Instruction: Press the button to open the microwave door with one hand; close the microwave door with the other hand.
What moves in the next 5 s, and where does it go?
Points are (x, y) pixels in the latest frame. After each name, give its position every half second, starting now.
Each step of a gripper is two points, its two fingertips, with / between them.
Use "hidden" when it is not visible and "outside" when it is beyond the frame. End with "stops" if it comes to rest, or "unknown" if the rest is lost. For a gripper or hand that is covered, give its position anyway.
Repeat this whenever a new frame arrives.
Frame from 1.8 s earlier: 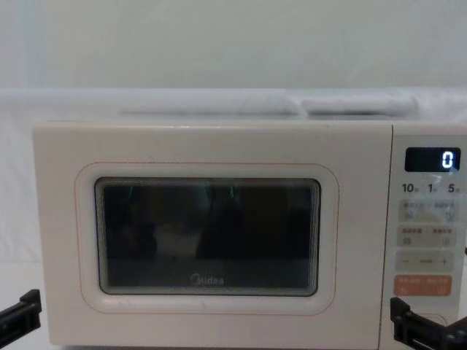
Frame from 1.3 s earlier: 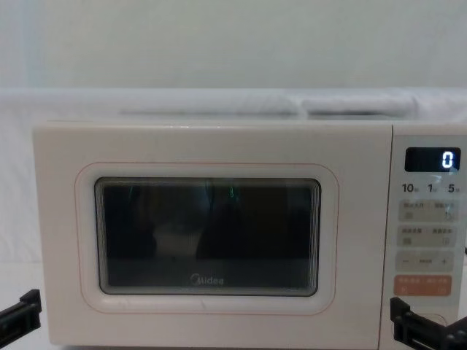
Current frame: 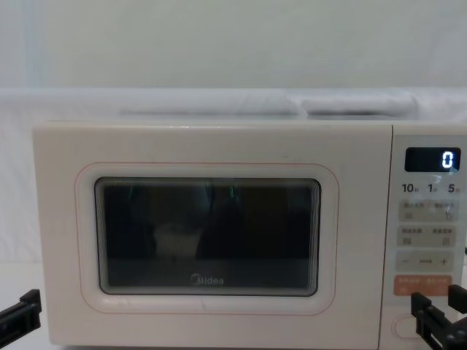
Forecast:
right gripper: (416, 303)/(452, 295) (430, 302)/(447, 298) (436, 302)/(445, 300) (434, 302)/(444, 300) (426, 304)/(436, 302) (412, 311)/(421, 308) (419, 327)/(428, 324) stops

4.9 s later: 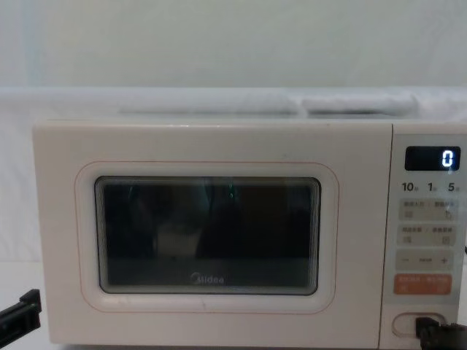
cream microwave door with window: (212, 235) (212, 235) (212, 235) (213, 238) (215, 244) (117, 255) (28, 252) stops
right gripper: (420, 327)/(428, 325) (418, 326)/(427, 324) (417, 324)/(426, 322) (416, 323)/(425, 322) (416, 323)/(425, 322) (422, 322)/(431, 321) (422, 325)/(431, 323) (444, 305)/(461, 298) (436, 322)/(466, 311) (431, 332)/(466, 322) (431, 332)/(466, 322)

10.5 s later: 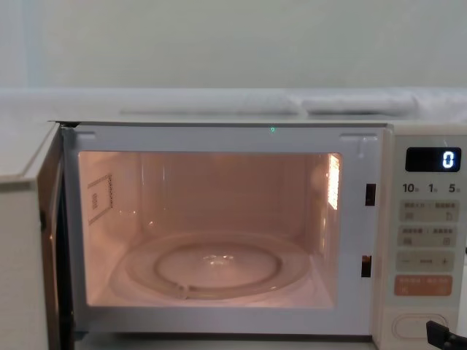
cream microwave door with window: (29, 252) (155, 254) (202, 248) (210, 245) (219, 242) (220, 239) (219, 237) (217, 236) (215, 236) (213, 235) (210, 235)
left gripper: outside (92, 171)/(82, 166) (168, 161)/(158, 157) (189, 161)/(180, 157) (211, 162)/(201, 158) (217, 160)/(208, 157) (218, 156)/(209, 153) (224, 157)/(215, 155) (226, 157)/(217, 155) (223, 157)/(214, 154) (221, 155)/(212, 152)

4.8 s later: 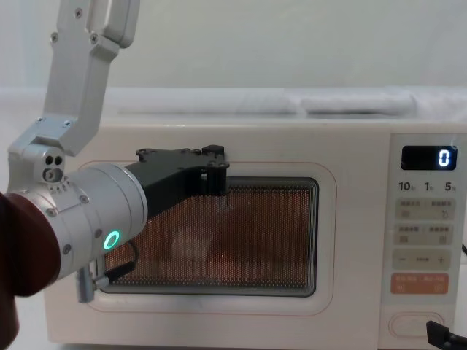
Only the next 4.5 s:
left gripper: (222, 155)/(213, 153) (220, 153)/(211, 151) (218, 152)/(209, 149) (214, 150)/(204, 148) (195, 160)/(175, 157) (148, 212)/(94, 207) (93, 274)/(16, 267) (74, 314)/(0, 306) (77, 307)/(0, 301) (78, 306)/(0, 299)

